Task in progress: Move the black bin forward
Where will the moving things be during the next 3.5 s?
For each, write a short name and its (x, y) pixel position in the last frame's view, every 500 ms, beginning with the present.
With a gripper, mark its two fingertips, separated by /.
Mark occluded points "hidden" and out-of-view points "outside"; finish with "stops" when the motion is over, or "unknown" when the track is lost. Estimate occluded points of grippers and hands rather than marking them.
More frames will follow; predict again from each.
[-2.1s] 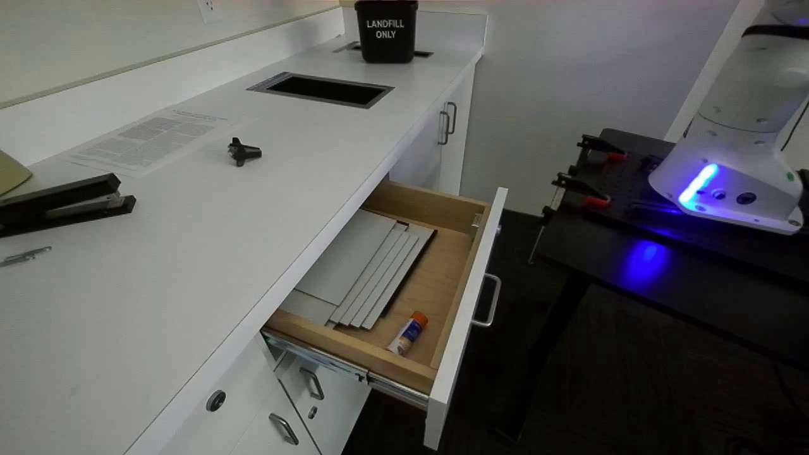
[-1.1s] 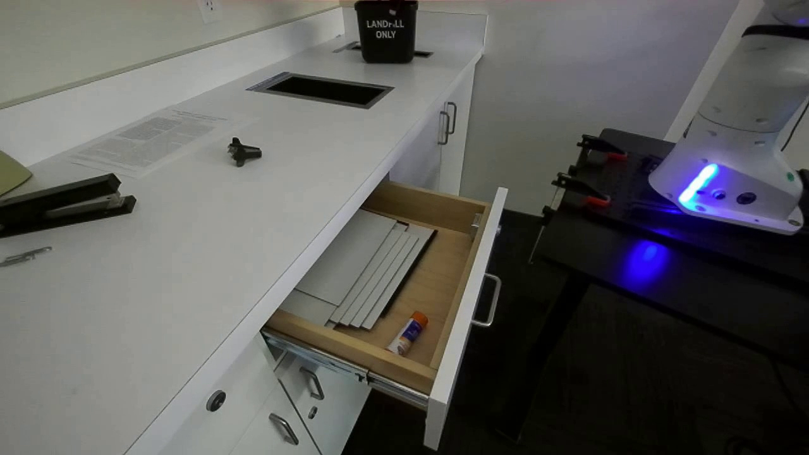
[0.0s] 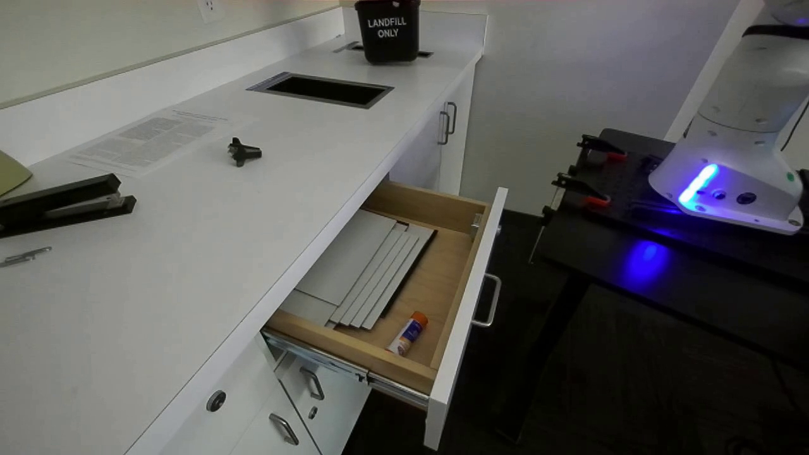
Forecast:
black bin labeled LANDFILL ONLY: (388, 28) (392, 22) (386, 33) (391, 42) (394, 39) stops
robot gripper: (396, 9)/(394, 6) (404, 3)/(403, 0) (408, 10)/(406, 8) (415, 21)/(412, 18) (417, 21)/(415, 18) (419, 17)/(412, 13) (420, 12)/(409, 9) (421, 9)/(407, 6)

